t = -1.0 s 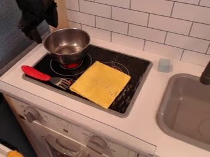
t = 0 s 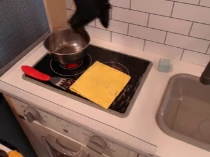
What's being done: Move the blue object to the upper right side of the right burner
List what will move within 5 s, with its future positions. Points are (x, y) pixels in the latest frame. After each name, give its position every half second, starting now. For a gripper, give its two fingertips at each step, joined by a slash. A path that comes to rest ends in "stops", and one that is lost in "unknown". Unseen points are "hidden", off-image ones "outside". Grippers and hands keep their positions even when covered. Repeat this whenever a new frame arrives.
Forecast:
light blue cube: (164, 65) (164, 65) (164, 65) (163, 65) (163, 65) (162, 64) (152, 55) (135, 44) (128, 48) (123, 56) (121, 60)
black robot gripper: (83, 35)/(106, 27) (117, 47)/(140, 40) (140, 56)/(162, 51) (147, 63)/(166, 60) (155, 69)/(170, 68) (154, 68)/(168, 67) (144, 60)/(159, 58) (128, 49)/(142, 46) (119, 53)/(135, 50) (112, 60)/(130, 57) (108, 63)/(129, 59)

